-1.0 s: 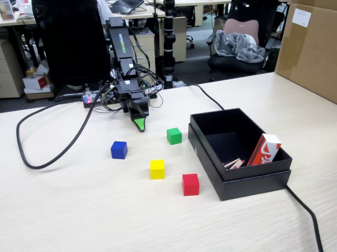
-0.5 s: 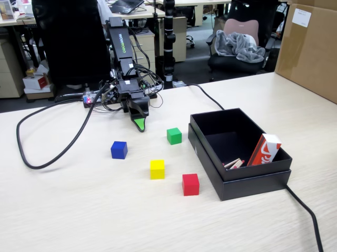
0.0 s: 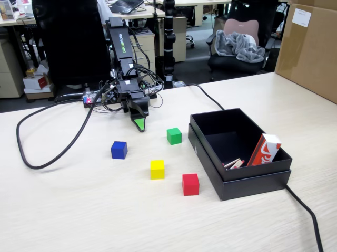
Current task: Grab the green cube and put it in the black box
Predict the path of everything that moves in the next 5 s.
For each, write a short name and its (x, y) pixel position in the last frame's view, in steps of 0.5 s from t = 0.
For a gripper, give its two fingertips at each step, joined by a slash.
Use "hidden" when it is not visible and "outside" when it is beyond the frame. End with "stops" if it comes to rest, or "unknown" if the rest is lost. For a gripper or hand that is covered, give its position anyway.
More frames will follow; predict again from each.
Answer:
green cube: (174, 136) (174, 136) (174, 136) (174, 136) (174, 136) (174, 136) (174, 136) (182, 123) (200, 91) (212, 117) (217, 139)
black robot gripper: (142, 131)/(145, 118) (142, 131)/(145, 118) (142, 131)/(145, 118) (145, 129)/(149, 119) (160, 115)/(169, 112) (166, 123)/(177, 129) (169, 132)/(178, 141) (178, 126)/(187, 131) (197, 99)/(208, 95) (209, 123)/(221, 120) (212, 140)/(229, 135)

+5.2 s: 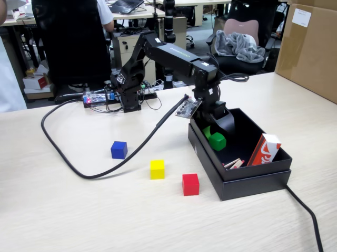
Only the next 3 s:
black robot gripper: (211, 142)/(232, 134) (201, 105)/(221, 90) (168, 102)/(178, 89) (144, 112)/(146, 103) (141, 125)/(143, 115) (141, 132)/(143, 118) (142, 131)/(144, 118)

